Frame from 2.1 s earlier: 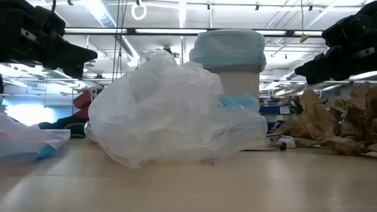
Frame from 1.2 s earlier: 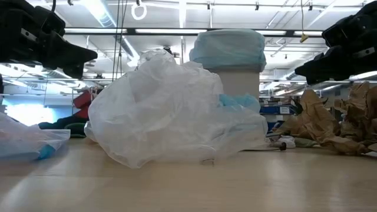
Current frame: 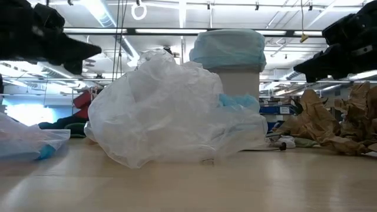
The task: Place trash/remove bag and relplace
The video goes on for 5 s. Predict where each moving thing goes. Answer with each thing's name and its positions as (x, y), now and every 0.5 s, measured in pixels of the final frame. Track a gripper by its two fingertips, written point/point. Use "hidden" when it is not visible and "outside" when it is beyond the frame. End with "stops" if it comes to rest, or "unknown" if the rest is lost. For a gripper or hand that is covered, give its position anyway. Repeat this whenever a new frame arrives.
crumpled brown paper: (300, 128) (300, 128) (300, 128) (300, 128) (300, 128) (300, 129) (302, 121) (315, 91) hidden hidden hidden
black zip ties: (215, 147) (215, 147) (215, 147) (215, 147) (215, 147) (215, 147) (219, 147) (229, 147) stops
robot's left gripper: (100, 50)/(100, 50) outside outside outside (134, 18)/(134, 13) (148, 42)/(149, 34) (152, 36)/(153, 28) (153, 33)/(155, 25) (156, 22)/(157, 12) (155, 23)/(156, 12) (156, 28)/(157, 19)
robot's right gripper: (296, 66)/(296, 66) (291, 30)/(291, 30) (292, 45)/(292, 46) (278, 50)/(278, 51) (311, 80)/(309, 88) (312, 129)/(304, 125) (316, 150)/(315, 149) (291, 56)/(291, 56) (225, 1)/(225, 1) (214, 43)/(214, 44) (217, 34)/(224, 39)

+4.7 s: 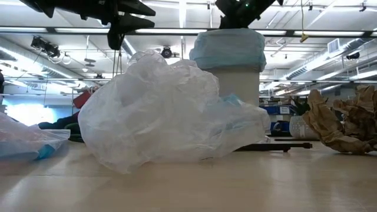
robot's left gripper: (155, 24)/(156, 14) (157, 24)/(158, 16) (156, 28)/(158, 20) (155, 31)/(157, 24) (153, 38)/(155, 31) (155, 45)/(157, 37) (161, 90)/(165, 80) (166, 93)/(169, 81) (167, 94)/(171, 87) (160, 127)/(170, 122) (194, 124)/(208, 114)
robot's right gripper: (213, 42)/(216, 45) (221, 26)/(228, 32) (295, 31)/(303, 34) (319, 97)/(326, 97) (312, 126)/(312, 123) (266, 91)/(269, 99) (258, 83)/(262, 92) (261, 88)/(266, 96) (261, 87)/(266, 96) (260, 78)/(265, 88) (262, 78)/(267, 89)

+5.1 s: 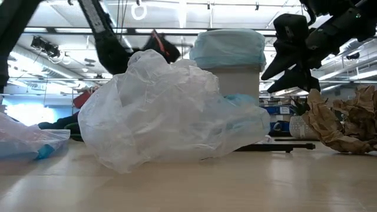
clear plastic bag: (163, 115) (160, 115) (142, 114) (136, 113) stops
blue plastic bag: (236, 118) (240, 115) (237, 96) (232, 38) (232, 11) (236, 25) (235, 28) (232, 29) (229, 31) hidden hidden
robot's left gripper: (197, 134)/(211, 126) (211, 140)/(214, 138) (217, 89)/(217, 89) outside outside (218, 20)/(218, 20) (216, 29)/(216, 28) (215, 29)/(222, 23) (219, 18)/(226, 11) (222, 40)/(229, 33) (215, 44)/(222, 39)
robot's right gripper: (263, 78)/(267, 89) (264, 81)/(268, 91) (263, 80)/(267, 90) (259, 75)/(264, 85) (257, 73)/(262, 83) (259, 77)/(264, 86) (257, 80)/(262, 88) (241, 9)/(241, 20) (250, 22)/(250, 23) (235, 40)/(235, 40) (227, 47)/(227, 47)

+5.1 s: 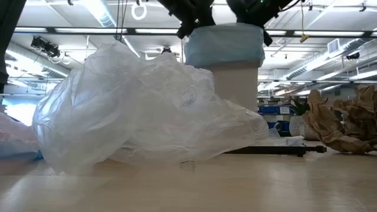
robot's left gripper: (213, 43)/(220, 38) (213, 29)/(219, 25) (216, 19)/(223, 15) (217, 26)/(224, 19) (223, 10)/(229, 2) (218, 23)/(224, 14) (224, 16)/(230, 6) (223, 18)/(229, 8) (215, 23)/(221, 12) (205, 10)/(212, 5) (200, 18)/(207, 13)
robot's right gripper: (228, 42)/(228, 42) (237, 16)/(240, 20) outside/(249, 1) outside/(253, 1) outside outside/(240, 2) outside/(232, 5) (221, 20)/(222, 23) (225, 45)/(225, 45) (218, 36)/(218, 36) (219, 25)/(225, 35)

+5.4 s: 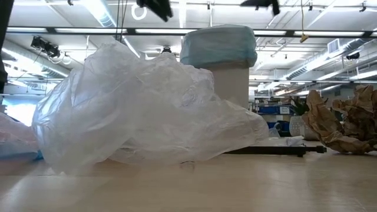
clear plastic bag: (138, 112) (138, 112) (138, 112) (138, 112) (138, 112) (164, 105) (189, 98) (200, 74) (201, 40) (202, 5) (222, 15)
black zip ties: (232, 150) (232, 150) (232, 150) (232, 150) (232, 150) (222, 152) (211, 154) (202, 153) (192, 149) (183, 145) (183, 145)
robot's left gripper: (167, 21)/(171, 17) (122, 59)/(119, 50) (109, 86)/(107, 75) (125, 100)/(108, 92) (141, 67)/(109, 64) (174, 140)/(124, 152) (167, 166)/(141, 170) (148, 164)/(147, 164) (184, 57)/(184, 57) outside (204, 23)/(204, 23)
robot's right gripper: outside/(241, 2) outside outside/(265, 3) outside/(258, 3) outside/(258, 7) outside/(256, 13) (249, 1)/(255, 15) outside/(253, 10) outside/(255, 6) outside outside

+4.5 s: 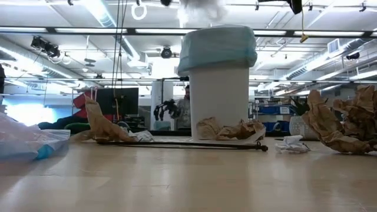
clear plastic bag: (202, 5) (222, 15) hidden hidden hidden hidden (224, 22) hidden hidden hidden hidden
white bin with blue liner: (219, 81) (219, 81) (220, 81) (221, 81) (223, 81) (224, 80) (221, 79) (219, 80) (219, 81) (219, 82) (209, 82)
robot's left gripper: outside (204, 23)/(204, 23) (213, 39)/(213, 39) (211, 42)/(213, 40) (206, 11)/(209, 7) (203, 8)/(206, 4) (203, 8)/(206, 5) (202, 7)/(204, 4) (217, 2)/outside (223, 55)/(225, 53) (211, 67)/(212, 66)
robot's right gripper: outside outside outside (215, 21)/(220, 30) (218, 36)/(223, 43) (221, 43)/(227, 51) (218, 5)/(222, 16) outside/(232, 12) outside outside outside

